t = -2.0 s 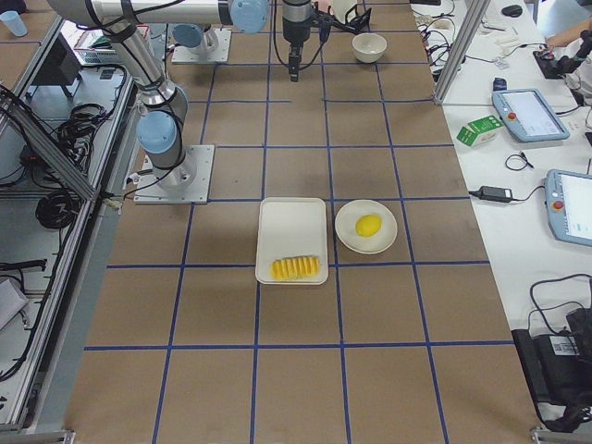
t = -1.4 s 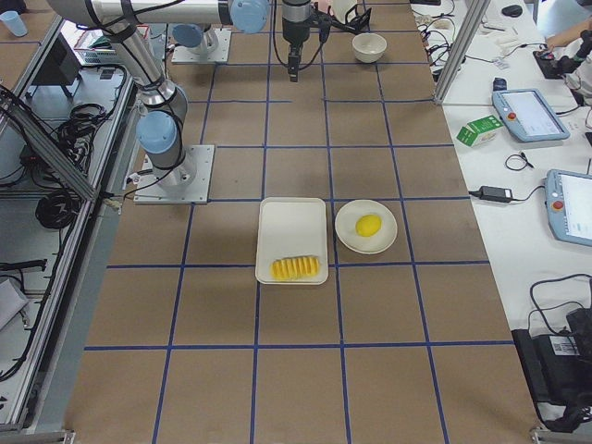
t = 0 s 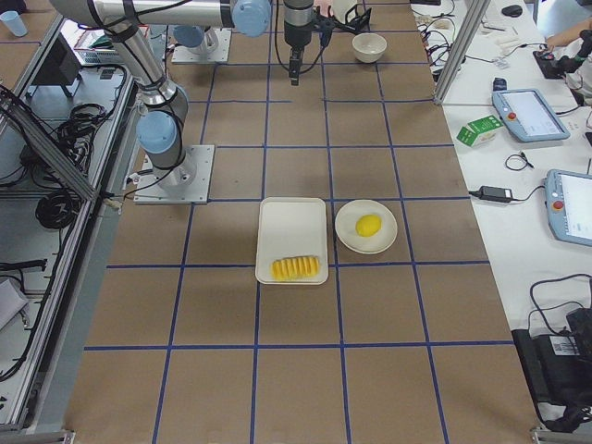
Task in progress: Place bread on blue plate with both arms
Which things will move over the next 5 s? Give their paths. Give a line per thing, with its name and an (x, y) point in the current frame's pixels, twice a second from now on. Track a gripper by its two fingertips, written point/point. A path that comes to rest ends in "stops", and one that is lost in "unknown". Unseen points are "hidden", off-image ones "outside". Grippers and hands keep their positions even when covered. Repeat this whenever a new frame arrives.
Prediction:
ridged yellow bread: (295, 268) (295, 268) (295, 268) (295, 268) (295, 268) (295, 268) (295, 268) (295, 268) (296, 265) (296, 261) (303, 228)
left gripper: (295, 85)/(295, 78) (294, 130)/(294, 122) (293, 174)/(294, 166) (293, 213)/(294, 205) (294, 246)/(294, 237) (295, 279)/(295, 269) (297, 280)/(297, 269) (300, 279)/(300, 266) (301, 274)/(301, 263) (302, 269)/(302, 259) (309, 233)/(309, 224)

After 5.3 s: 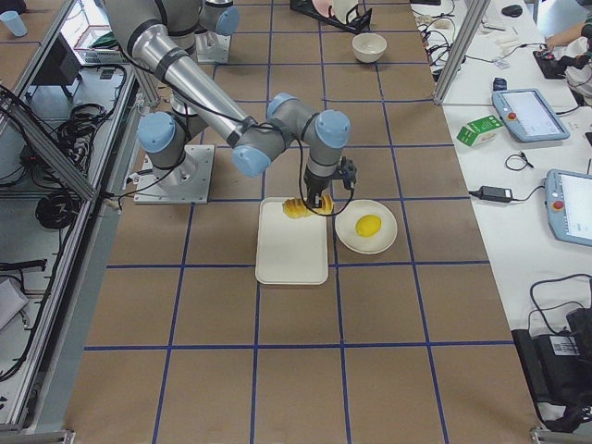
ridged yellow bread: (307, 206) (313, 162) (315, 140) (315, 133) (314, 125) (314, 117) (316, 109) (324, 101) (331, 94) (331, 91) (326, 93)
left gripper: (314, 209)/(314, 201) (318, 164)/(318, 156) (320, 141)/(320, 134) (319, 134)/(319, 127) (318, 126)/(318, 120) (318, 119)/(318, 112) (320, 111)/(320, 105) (326, 103)/(326, 97) (332, 96)/(332, 90) (332, 93)/(332, 88) (327, 94)/(327, 89)
right gripper: outside outside outside outside (329, 39)/(329, 34) (328, 62)/(328, 58) (327, 77)/(327, 72) outside outside outside outside

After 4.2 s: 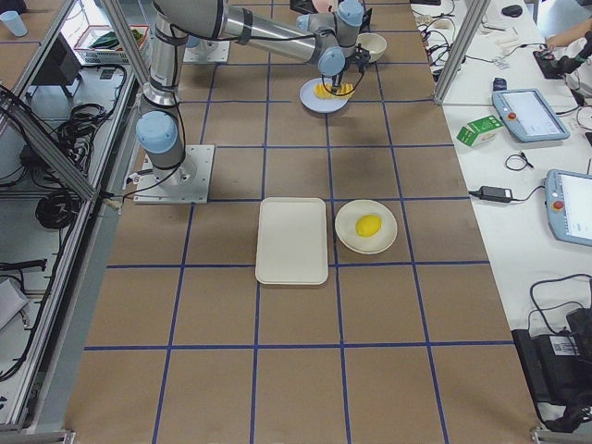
ridged yellow bread: (334, 91) (329, 92) (324, 94) stops
left gripper: (335, 92)/(335, 87) (330, 94)/(330, 88) (325, 95)/(325, 89) (326, 96)/(326, 89) (332, 96)/(332, 88) (333, 95)/(333, 87) (329, 91)/(329, 84) (321, 87)/(322, 80) (313, 83)/(314, 76) (305, 80)/(306, 72) (304, 80)/(305, 72)

